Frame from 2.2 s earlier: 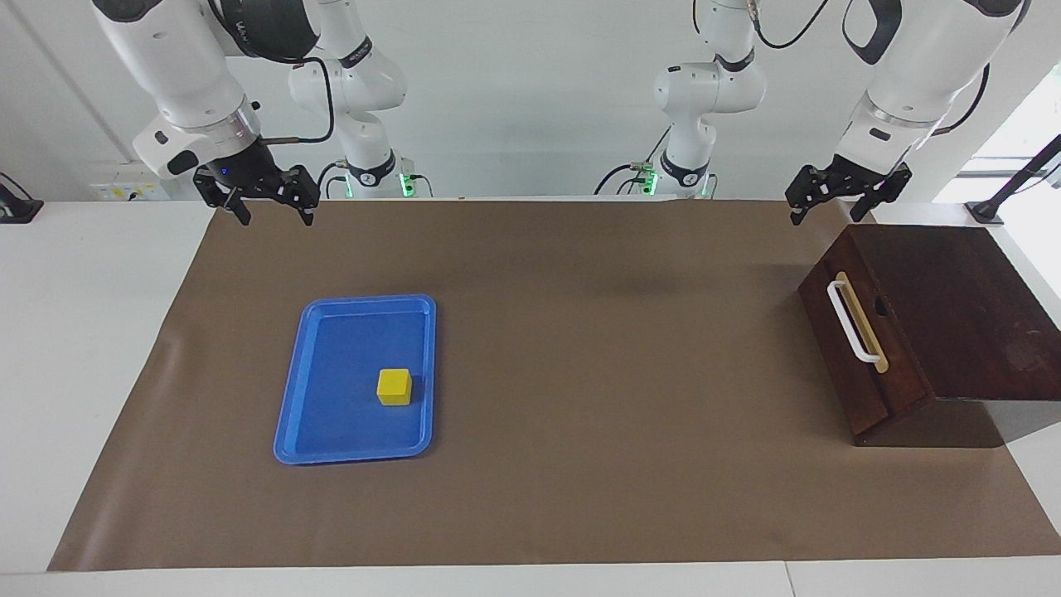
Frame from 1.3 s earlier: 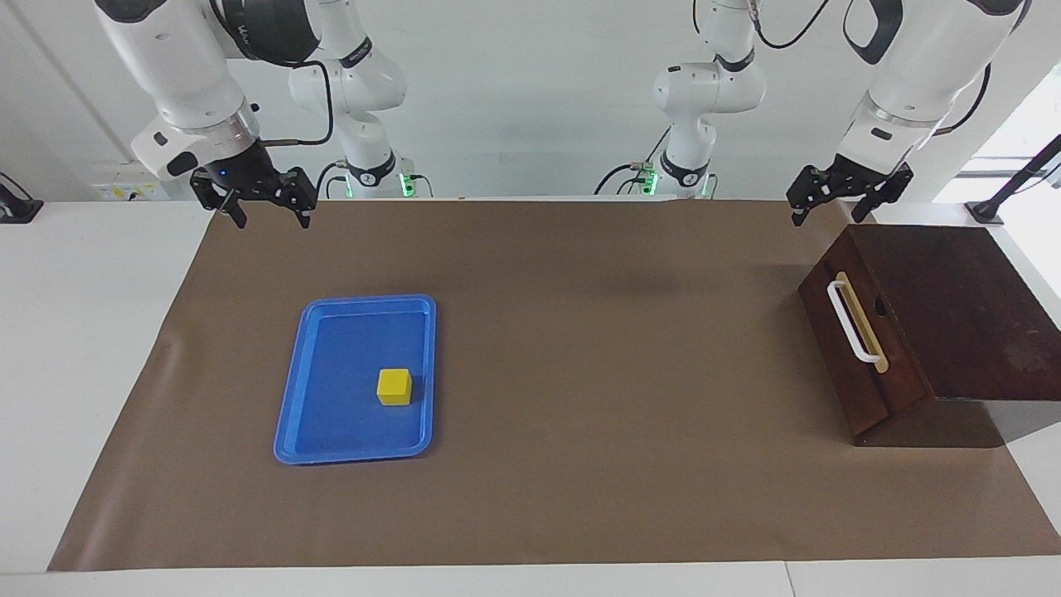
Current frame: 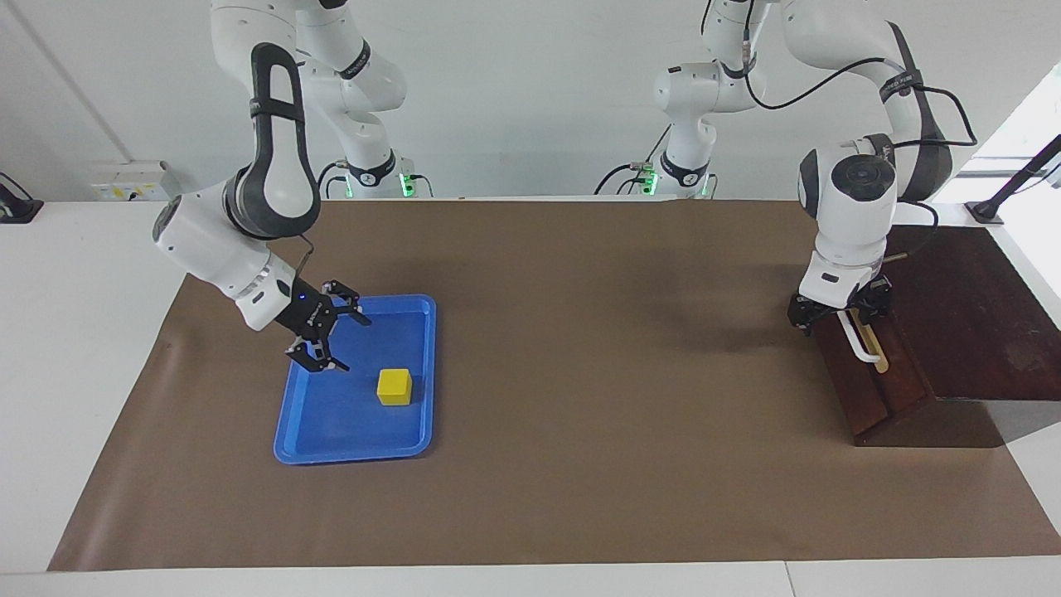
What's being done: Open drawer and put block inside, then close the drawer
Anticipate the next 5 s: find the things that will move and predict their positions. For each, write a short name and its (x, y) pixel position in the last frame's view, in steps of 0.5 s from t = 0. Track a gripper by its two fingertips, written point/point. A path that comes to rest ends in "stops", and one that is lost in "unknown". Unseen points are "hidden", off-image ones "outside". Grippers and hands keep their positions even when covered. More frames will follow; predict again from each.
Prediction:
yellow block: (395, 386) (395, 386) (395, 386) (395, 385) (395, 383) (397, 381) (400, 378) (423, 356) (564, 297) (597, 293) (602, 295)
wooden drawer with white handle: (927, 325) (924, 325) (889, 328) (865, 331) (827, 335) stops
robot's left gripper: (811, 331)/(863, 320) (804, 338)/(854, 326) (753, 344)/(803, 332) (707, 342)/(754, 330) (684, 337)/(731, 326) (698, 323)/(742, 302) (715, 273)/(732, 233) (694, 244)/(685, 202) (684, 303)/(668, 261) (644, 311)/(629, 269) (633, 311)/(618, 269)
robot's right gripper: (349, 370)/(369, 327) (371, 399)/(385, 356) (382, 400)/(391, 358) (388, 395)/(396, 354) (387, 394)/(395, 355) (392, 390)/(398, 366) (397, 385)/(402, 359) (461, 342)/(463, 313) (563, 309)/(560, 282) (600, 304)/(596, 279) (601, 305)/(596, 280)

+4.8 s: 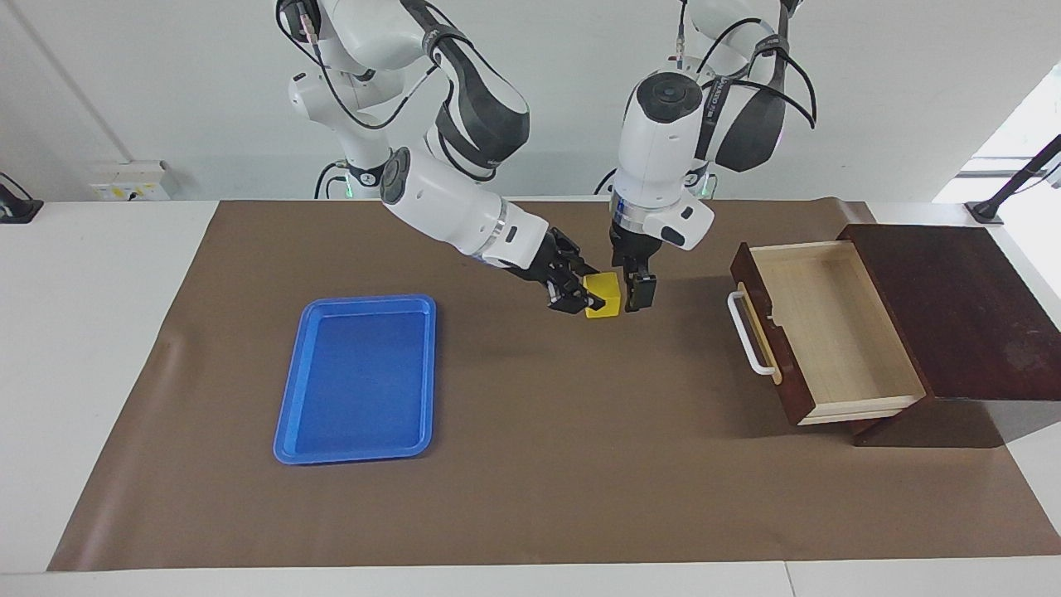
yellow block: (602, 295) (602, 295) (600, 296) (598, 298) (597, 298) (627, 300) (776, 291) (841, 290) (814, 289) (802, 304) (804, 305)
robot's left gripper: (634, 308)/(621, 267) (631, 316)/(615, 274) (623, 313)/(608, 272) (619, 311)/(610, 286) (617, 312)/(608, 288) (637, 314)/(628, 289) (808, 301)/(792, 275) (862, 303)/(847, 278) (827, 308)/(815, 287) (826, 312)/(811, 285) (845, 306)/(819, 269)
robot's right gripper: (601, 305)/(597, 279) (601, 306)/(596, 280) (599, 307)/(595, 282) (597, 308)/(593, 283) (594, 314)/(588, 277) (567, 326)/(566, 279) (430, 353)/(447, 302) (329, 355)/(357, 305) (257, 315)/(304, 271) (229, 236)/(290, 216) (229, 230)/(290, 228)

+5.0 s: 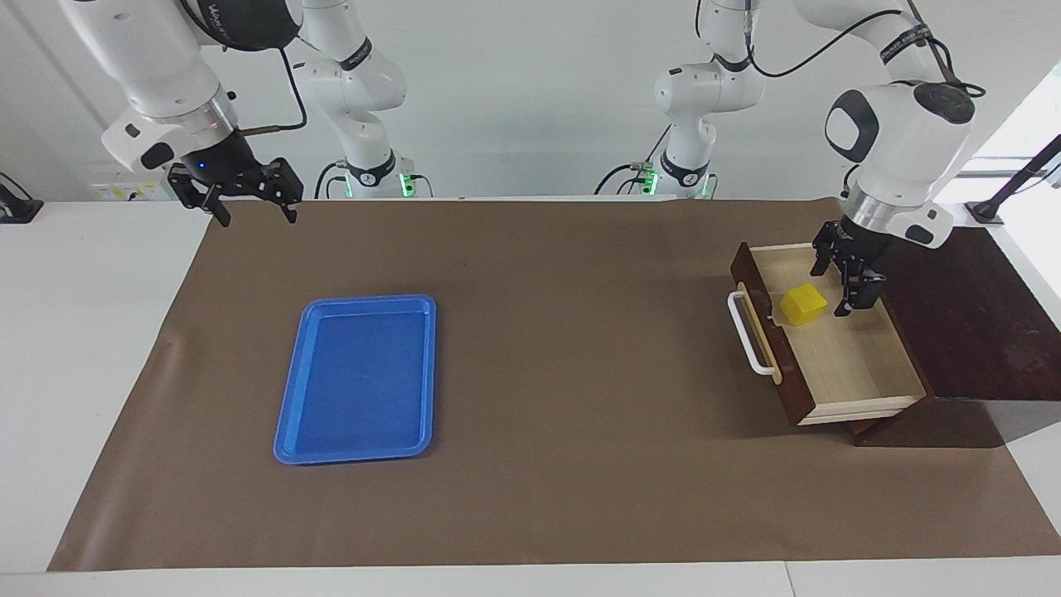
yellow block: (804, 305) (804, 305) (813, 302) (861, 300) hidden hidden hidden hidden hidden hidden hidden
wooden drawer with white handle: (827, 335) (827, 335) (833, 332) (885, 330) (921, 327) stops
robot's left gripper: (846, 306)/(820, 269) (763, 333)/(747, 292) (776, 339)/(760, 299) (850, 337)/(823, 297) (880, 335)/(851, 296) (907, 309)/(876, 268) (830, 242)/(854, 210) (802, 231)/(849, 218) (793, 225)/(844, 220) stops

